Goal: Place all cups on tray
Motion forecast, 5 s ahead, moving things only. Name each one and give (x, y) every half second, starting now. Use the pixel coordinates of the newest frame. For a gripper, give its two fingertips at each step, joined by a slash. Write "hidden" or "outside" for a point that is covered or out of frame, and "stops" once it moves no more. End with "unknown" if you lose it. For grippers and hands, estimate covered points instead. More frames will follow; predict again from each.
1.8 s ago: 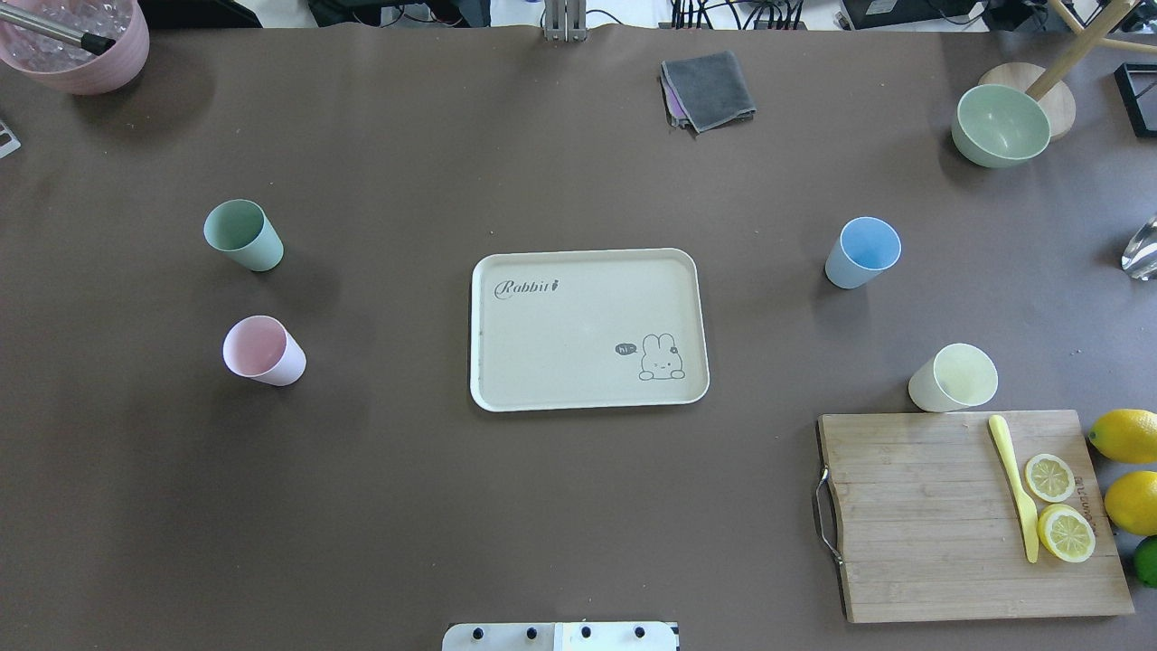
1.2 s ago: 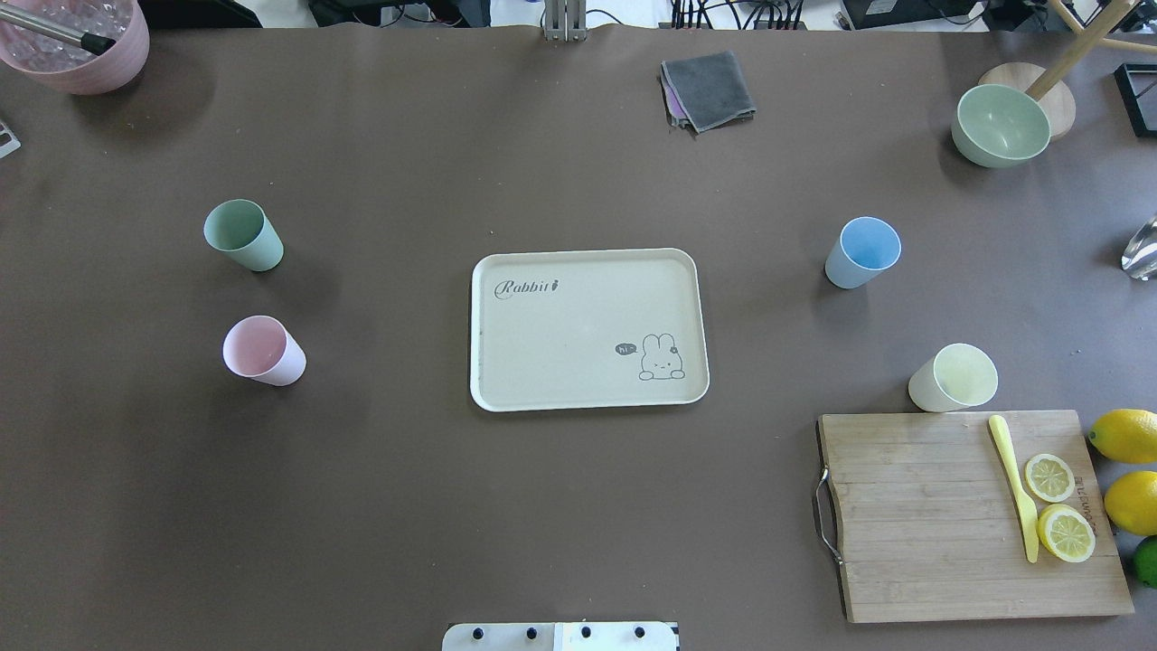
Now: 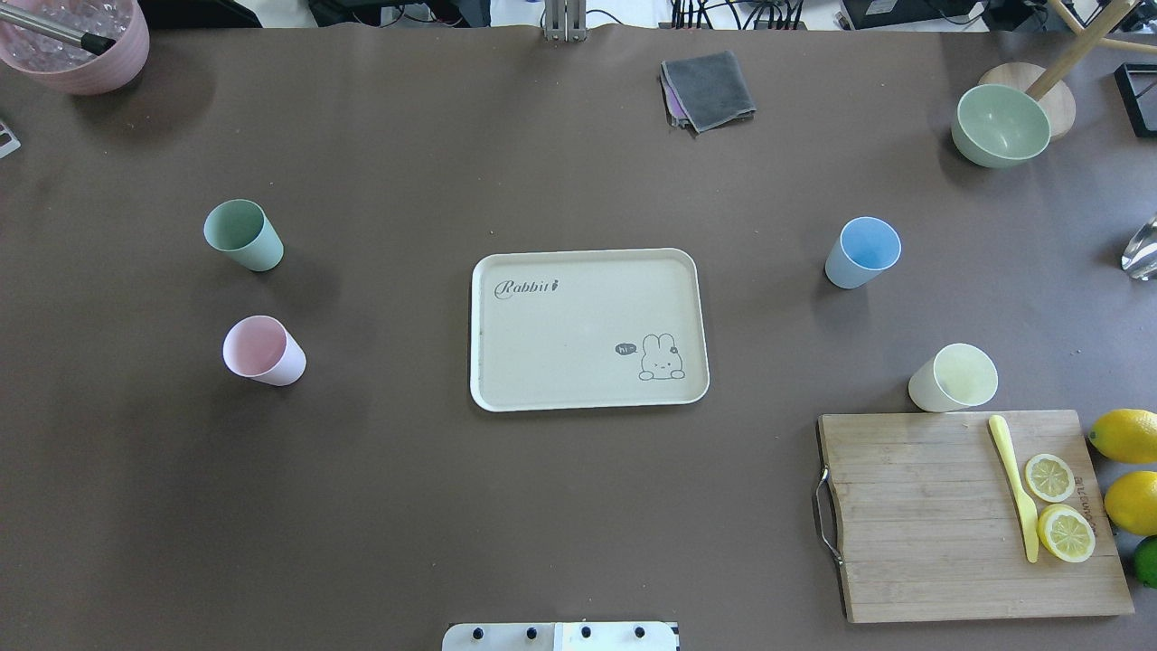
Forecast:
pale yellow cup: (953, 378) (953, 378) (953, 378) (953, 378) (953, 378) (953, 378) (953, 378) (953, 378) (953, 378) (943, 375) (910, 343)
robot's left gripper: outside outside outside outside outside outside outside outside/(54, 258) (45, 298)/(113, 283) (71, 302)/(137, 288) (145, 325)/(210, 311)
robot's right gripper: outside outside outside outside outside (1069, 261)/(1132, 261) (967, 317)/(1030, 317) (965, 357)/(1027, 356) (962, 372)/(1017, 369) (956, 373)/(968, 372) (930, 344)/(933, 344)

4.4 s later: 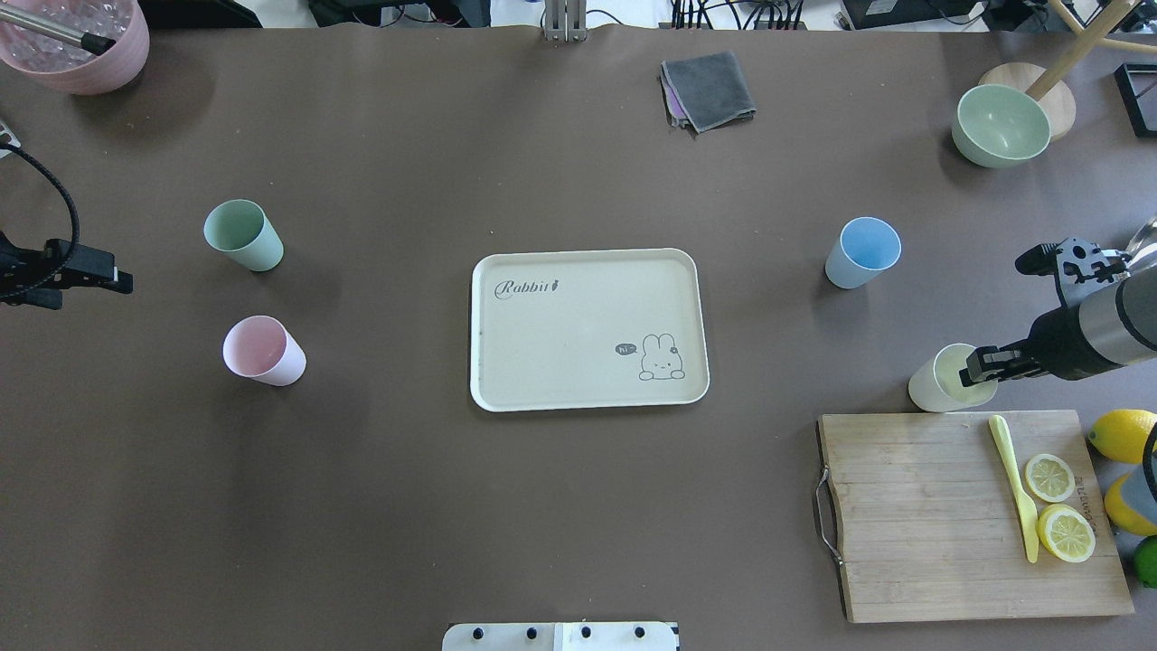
pale yellow cup: (953, 378) (917, 358) (887, 304) (820, 304) (754, 307) (690, 328) (660, 339) stops
pink cup: (264, 351) (264, 351) (265, 350) (278, 345) (301, 335) (371, 305) (436, 311) (499, 348) (520, 361) (514, 356) (508, 346)
robot's left gripper: (63, 300)/(129, 286) (126, 318)/(191, 303) (180, 347)/(238, 337) (240, 353)/(268, 348) (264, 340)/(266, 340) (333, 296)/(335, 295) (414, 318)/(416, 318) (478, 367)/(480, 366) (500, 373)/(502, 372) (489, 367)/(491, 367) (482, 345)/(486, 344)
robot's right gripper: (959, 376)/(982, 374) (937, 360)/(938, 360) (912, 302)/(914, 302) (848, 290)/(850, 291) (775, 311)/(777, 312) (693, 343)/(695, 343) (683, 336)/(686, 336) (677, 318)/(715, 321) (727, 224)/(798, 239) (834, 191)/(908, 194) (877, 201)/(948, 198)

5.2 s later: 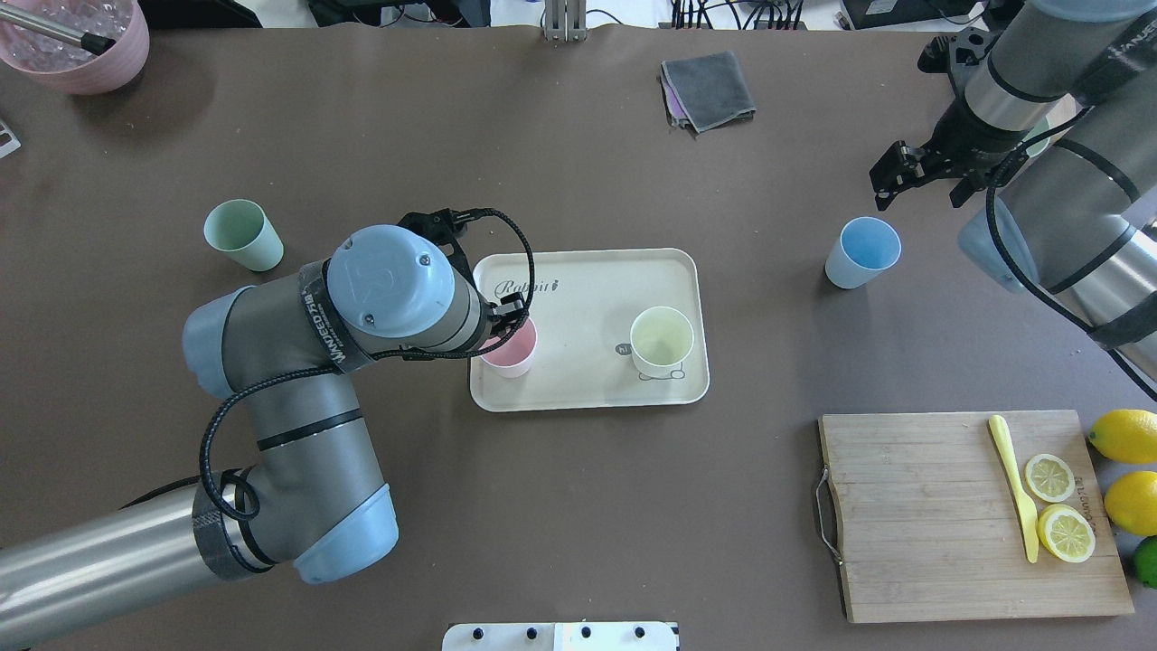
blue cup: (862, 251) (862, 251) (862, 252) (855, 253) (817, 207) (780, 204) (742, 206) (703, 213) (660, 242) (644, 269) (645, 268)
green cup: (244, 235) (244, 235) (244, 235) (244, 235) (244, 235) (246, 234) (248, 234) (253, 229) (275, 200) (298, 172) (383, 204)
robot's left gripper: (465, 342)/(498, 330) (426, 311)/(495, 286) (360, 228)/(433, 208) (252, 124)/(330, 112) (149, 117)/(226, 121) (145, 183)/(213, 183) (193, 221)/(253, 220) (229, 239)/(267, 238) (255, 204)/(257, 204) (275, 178)/(278, 178) (358, 203)/(361, 203)
robot's right gripper: (881, 206)/(950, 202) (875, 240)/(940, 233) (877, 262)/(914, 257) (876, 250)/(878, 250) (839, 210)/(841, 210) (767, 203)/(769, 203) (742, 210)/(745, 210) (727, 216)/(730, 217) (683, 247)/(685, 248) (668, 270)/(671, 270) (662, 212)/(707, 218)

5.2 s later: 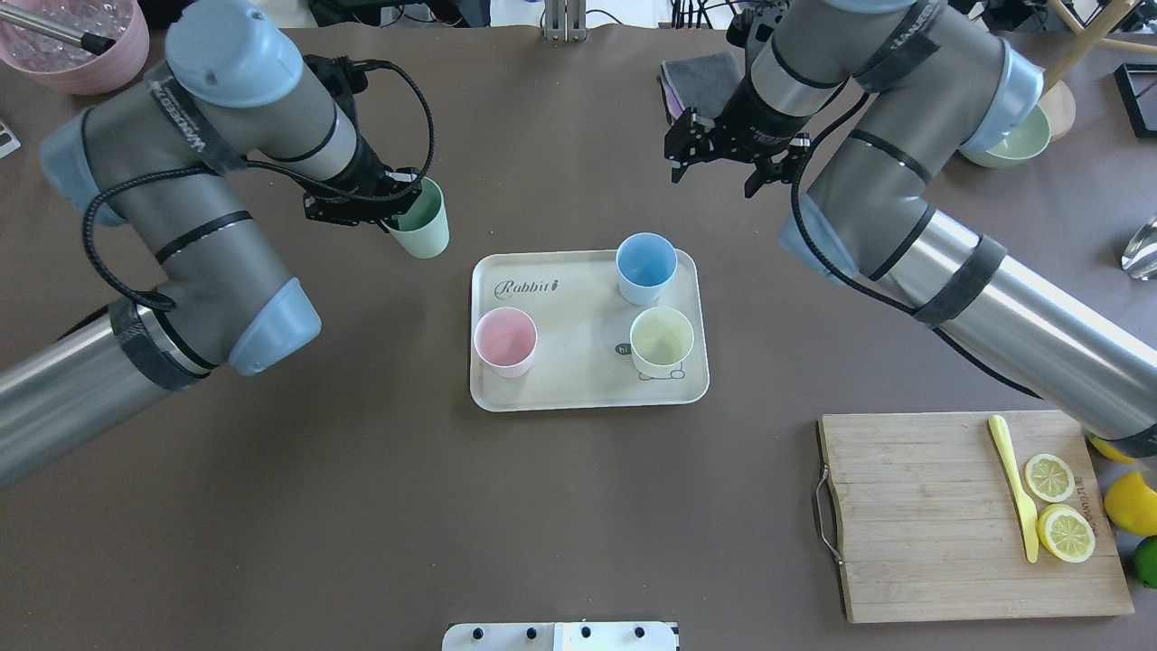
green cup: (416, 217) (497, 258) (516, 280) stops
robot's left gripper: (391, 224)/(393, 224) (476, 266)/(478, 266) (491, 282)/(494, 281) (418, 220)/(476, 205) (212, 159)/(288, 144) (71, 166)/(148, 154) outside outside outside outside outside
robot's right gripper: (679, 180)/(743, 192) (773, 150)/(838, 161) (860, 154)/(925, 163) (972, 198)/(1034, 196) (1024, 201)/(1089, 192) (1102, 205)/outside outside outside outside outside outside

